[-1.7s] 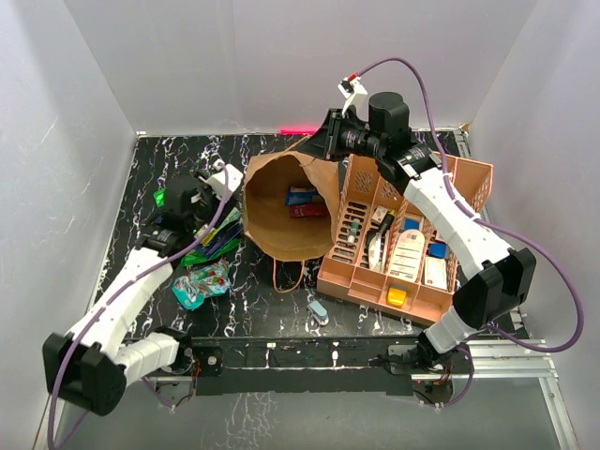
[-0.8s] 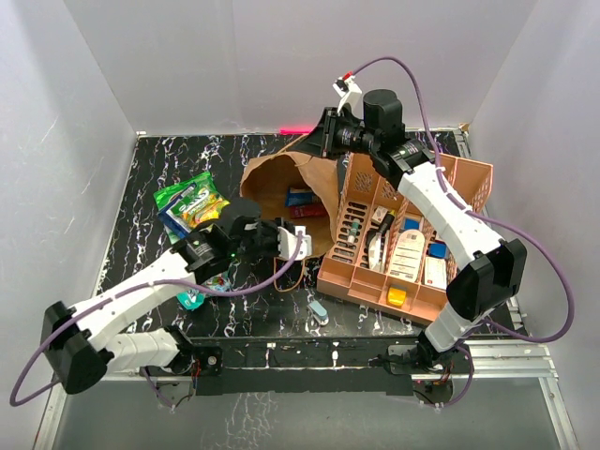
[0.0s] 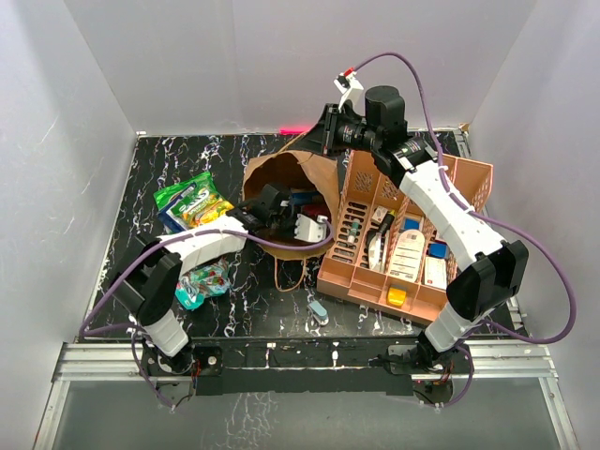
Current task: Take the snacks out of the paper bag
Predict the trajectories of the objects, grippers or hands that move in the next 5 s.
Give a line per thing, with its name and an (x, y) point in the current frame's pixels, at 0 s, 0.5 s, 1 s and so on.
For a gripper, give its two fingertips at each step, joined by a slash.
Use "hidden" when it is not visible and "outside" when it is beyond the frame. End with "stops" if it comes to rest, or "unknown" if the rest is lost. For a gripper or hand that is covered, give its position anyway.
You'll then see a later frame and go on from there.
brown paper bag: (291, 203) (295, 200) (299, 195) (302, 188) (296, 196) (296, 196) (298, 196) (303, 188) (306, 173) (299, 194) (295, 201)
red snack packet: (308, 210) (311, 205) (313, 200) hidden hidden (304, 198) (305, 198) hidden hidden hidden hidden
left gripper: (302, 197)/(306, 214) (306, 192)/(310, 208) (310, 186)/(315, 202) (310, 175)/(317, 190) (299, 185)/(308, 196) (297, 192)/(305, 206) (302, 188)/(309, 202) (308, 176)/(315, 190) (310, 165)/(318, 178) (304, 179)/(311, 193) (301, 192)/(307, 207)

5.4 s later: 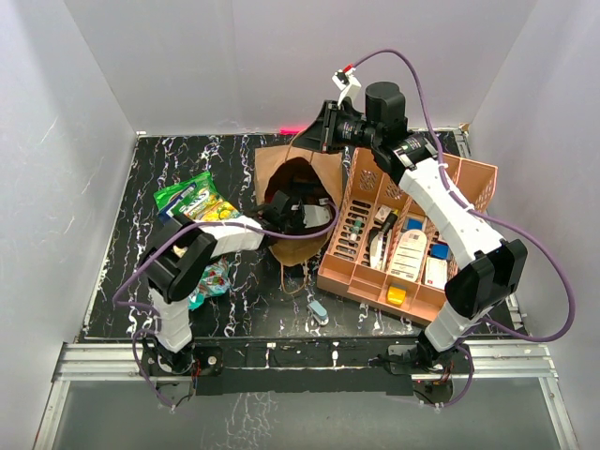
brown paper bag: (298, 201) (304, 189) (303, 187) (303, 186) (305, 179) (297, 196) (295, 202) stops
blue snack packet: (305, 188) hidden hidden hidden hidden hidden (294, 193) stops
left gripper: (304, 192)/(310, 207) (308, 176)/(316, 190) (309, 173)/(316, 186) (309, 169)/(317, 182) (310, 164)/(316, 174) (307, 180)/(310, 186) (286, 199)/(288, 204) (234, 173)/(237, 178) (202, 176)/(207, 179) (202, 200)/(207, 204) (216, 203)/(224, 209)
right gripper: (291, 142)/(293, 145) (292, 143)/(295, 146) (292, 143)/(295, 146) (292, 143)/(294, 146) (292, 144)/(295, 148) (292, 143)/(294, 146) (292, 143)/(295, 146) (295, 149)/(298, 153) (299, 149)/(302, 153) (304, 152)/(307, 156) (304, 153)/(307, 157)

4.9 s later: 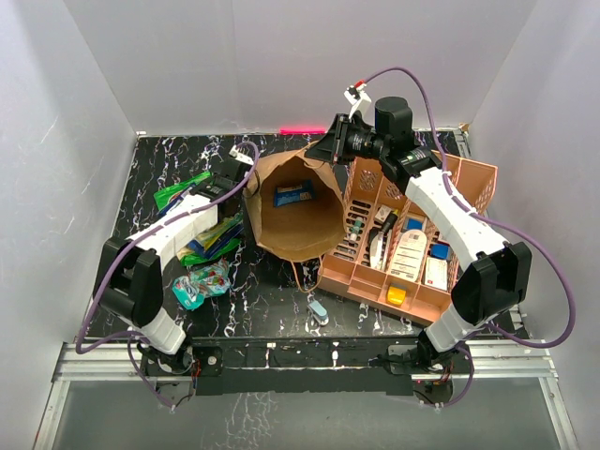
brown paper bag: (293, 203) (295, 205) (294, 205) (293, 204) (292, 203) (292, 203) (292, 202) (294, 199) (294, 211) (292, 217) (290, 219)
left gripper: (217, 203)/(224, 208) (215, 203)/(226, 211) (251, 211)/(261, 221) (288, 219)/(296, 232) (306, 214)/(314, 228) (301, 194)/(309, 208) (300, 187)/(309, 201) (301, 179)/(309, 193) (299, 184)/(307, 198) (296, 196)/(305, 210) (296, 202)/(305, 216)
right gripper: (304, 153)/(307, 157) (305, 153)/(307, 157) (305, 153)/(307, 157) (305, 153)/(307, 157) (305, 153)/(307, 157) (305, 153)/(307, 157) (304, 154)/(307, 158) (303, 153)/(305, 157) (288, 160)/(291, 163) (277, 164)/(279, 168) (280, 163)/(282, 166)

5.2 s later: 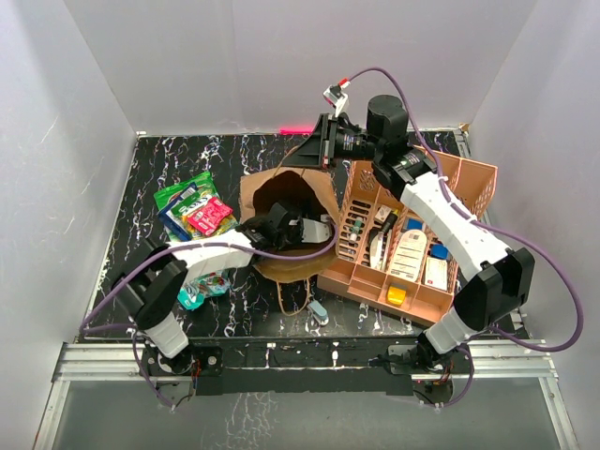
brown paper bag: (290, 221) (294, 217) (293, 215) (292, 213) (293, 206) (296, 197) stops
blue snack packet: hidden hidden hidden (292, 210) (292, 215) (274, 218) (223, 218) (196, 230) (200, 243) (203, 255) (204, 259)
left gripper: (296, 204)/(305, 219) (304, 194)/(311, 207) (302, 201)/(308, 211) (300, 208)/(304, 215) (291, 214)/(294, 220) (267, 216)/(270, 221) (220, 211)/(226, 214) (196, 215)/(201, 222) (202, 217)/(201, 237) (208, 218)/(201, 251) (246, 224)/(254, 250)
right gripper: (281, 162)/(283, 166) (285, 169)/(287, 172) (286, 162)/(289, 166) (287, 156)/(290, 159) (289, 155)/(292, 159) (292, 157)/(295, 161) (295, 159)/(298, 162) stops

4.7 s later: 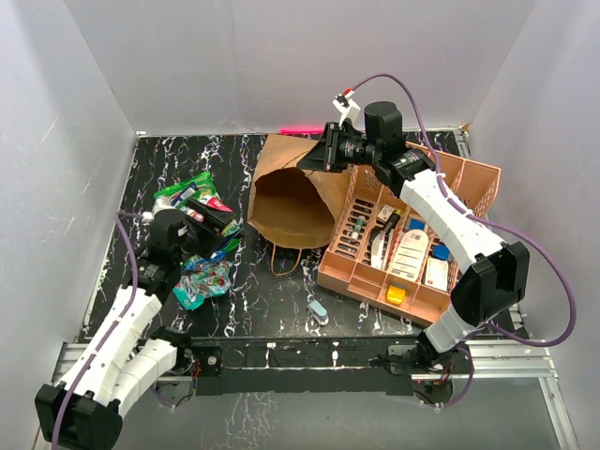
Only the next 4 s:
brown paper bag: (296, 192) (296, 192) (296, 192) (293, 187) (289, 170) (287, 152) stops
left gripper: (233, 217)/(220, 247) (257, 231)/(284, 253) (261, 238)/(276, 272) (277, 227)/(287, 243) (284, 202)/(291, 208) (284, 170)/(291, 175) (269, 148)/(288, 168) (194, 148)/(235, 171) (125, 161)/(174, 173)
right gripper: (296, 164)/(299, 168) (295, 162)/(298, 166) (295, 162)/(298, 166) (300, 148)/(303, 152) (317, 126)/(330, 136) (350, 126)/(378, 149) (391, 165)/(414, 201) (422, 183)/(437, 225) (431, 185)/(444, 230)

